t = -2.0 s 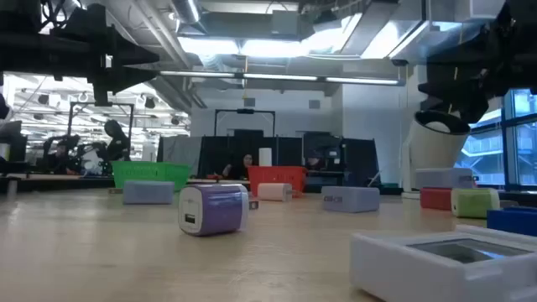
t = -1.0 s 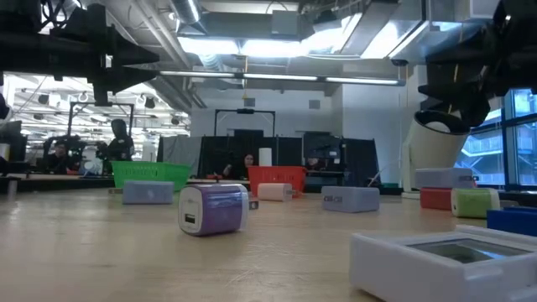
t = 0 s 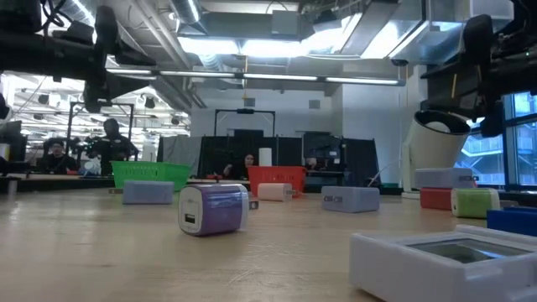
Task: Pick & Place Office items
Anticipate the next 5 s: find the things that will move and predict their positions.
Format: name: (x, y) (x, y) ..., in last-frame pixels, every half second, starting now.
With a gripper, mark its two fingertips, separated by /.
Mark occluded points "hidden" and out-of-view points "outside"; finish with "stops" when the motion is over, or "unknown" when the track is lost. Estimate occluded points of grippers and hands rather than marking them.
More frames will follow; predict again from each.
gray rectangular charger: (149, 192) (149, 192) (149, 192) (149, 192) (149, 192) (149, 192) (149, 192) (158, 180) (221, 107) (184, 123) (157, 153)
robot's left gripper: (150, 85)/(157, 66) (159, 83)/(169, 66) (198, 80)/(204, 62) (172, 128)/(171, 116) (154, 151)/(157, 145) (149, 182)/(151, 181) (149, 200)/(148, 204) (159, 188)/(162, 186) (217, 113)/(232, 107) (177, 130)/(193, 129) (151, 161)/(169, 162)
robot's right gripper: (421, 77)/(428, 103) (420, 82)/(430, 103) (420, 84)/(431, 106) (420, 84)/(431, 106) (419, 93)/(430, 114) stops

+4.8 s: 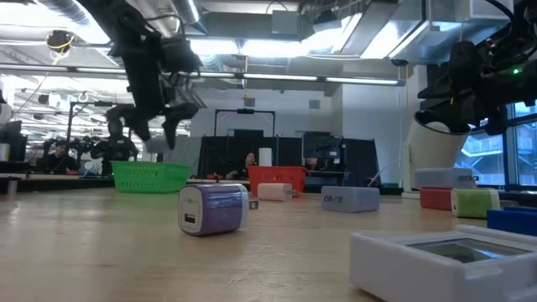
gray rectangular charger: (159, 145) (155, 164) (152, 178) (152, 183) hidden hidden hidden hidden hidden hidden hidden
robot's left gripper: (152, 151)/(169, 151) (146, 176)/(165, 178) (145, 178)/(167, 180) (155, 164)/(177, 165) (207, 116)/(225, 106) (167, 107)/(183, 91) (85, 111)/(94, 98) (86, 114)/(85, 106) (46, 154)/(39, 154) (3, 150)/(11, 147) outside

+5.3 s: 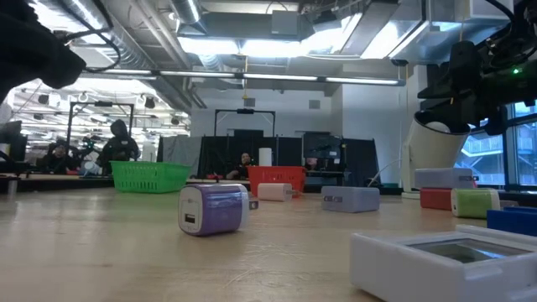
flat red box: hidden hidden hidden hidden hidden hidden hidden (269, 4) (281, 10) (292, 15) (290, 13)
robot's left gripper: outside outside outside outside outside (129, 93)/(141, 85) (240, 25)/(250, 11) (270, 8)/outside (283, 18)/(289, 1) (285, 22)/(291, 4) (286, 21)/(290, 3)
robot's right gripper: (418, 96)/(431, 112) (418, 96)/(431, 112) (418, 96)/(431, 112) (418, 96)/(431, 112) (418, 96)/(431, 112) (418, 96)/(431, 112) (418, 96)/(431, 112) (415, 85)/(423, 110) (416, 85)/(424, 111) (418, 27)/(417, 54) (362, 20)/(371, 34)

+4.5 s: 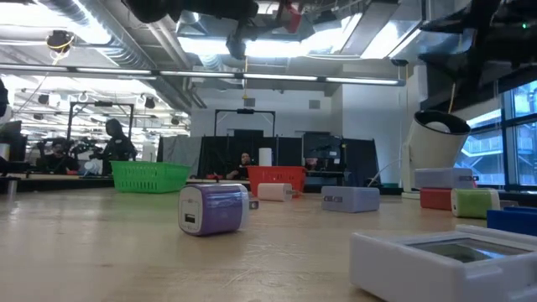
flat red box: (292, 15) (290, 13) (287, 11) (286, 10) (286, 11) (286, 14) (296, 84) (282, 138) (281, 153) (284, 160) (286, 166)
robot's left gripper: (285, 22)/(291, 4) (286, 21)/(290, 3) (285, 22)/(289, 4) (287, 22)/(291, 3) (286, 25)/(290, 6) (283, 31)/(289, 6) (273, 34)/(282, 9) (292, 19)/outside (296, 10)/outside (298, 35)/(302, 3) (281, 81)/(291, 55)
robot's right gripper: (418, 27)/(417, 54) (362, 20)/(371, 34) (298, 12)/(311, 21) (284, 20)/(299, 26) (290, 23)/(295, 25) (289, 24)/(293, 25) (300, 87)/(304, 89) (287, 142)/(292, 146) (283, 156)/(287, 158) (287, 161)/(292, 162) (292, 165)/(297, 166)

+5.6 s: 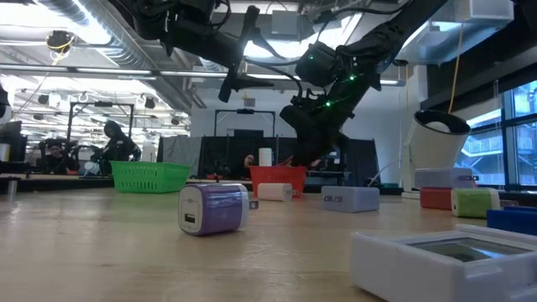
red wall charger: (440, 199) (440, 199) (440, 199) (440, 199) (440, 199) (440, 199) (440, 199) (440, 199) (441, 199) (390, 122) (340, 47)
gray multi-port charger: (444, 178) (444, 178) (444, 178) (444, 178) (444, 178) (436, 176) (411, 180) (384, 195) stops
robot's left gripper: (275, 85)/(285, 60) (275, 84)/(285, 60) (264, 97)/(276, 74) (252, 76)/(262, 53) (245, 80)/(257, 59) (246, 79)/(257, 58) (246, 80)/(257, 58) (247, 78)/(259, 56) (248, 78)/(259, 56) (248, 78)/(259, 55) (259, 57)/(268, 32)
robot's right gripper: (294, 165)/(298, 167) (290, 165)/(301, 167) (316, 160)/(328, 162) (404, 161)/(411, 159) (417, 114)/(433, 118) (431, 157)/(456, 160) (430, 182)/(455, 185) (423, 194)/(450, 200) (431, 200)/(447, 202) (368, 118)/(380, 127) (324, 30)/(333, 38)

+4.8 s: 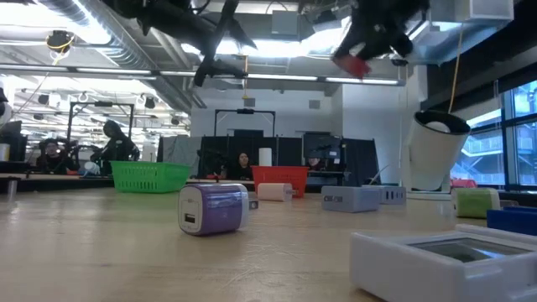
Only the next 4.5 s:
red wall charger: (352, 65) (324, 21) (320, 16) (314, 27) (294, 34) (281, 35) (279, 35) (279, 37) (305, 72) (313, 91)
robot's left gripper: (250, 73)/(262, 51) (271, 21)/outside outside (269, 25)/(284, 11) (270, 31)/(287, 21) (270, 40)/(287, 27) (270, 43)/(285, 28) (275, 41)/(284, 31) (278, 69)/(292, 45) (291, 106)/(303, 77)
robot's right gripper: (336, 54)/(347, 63) (314, 11)/(322, 19) (310, 5)/(314, 15) (308, 10)/(316, 24) (281, 20)/(289, 35) (271, 16)/(279, 30) (271, 18)/(279, 30) (270, 19)/(279, 32) (296, 67)/(303, 70) (306, 88)/(308, 91)

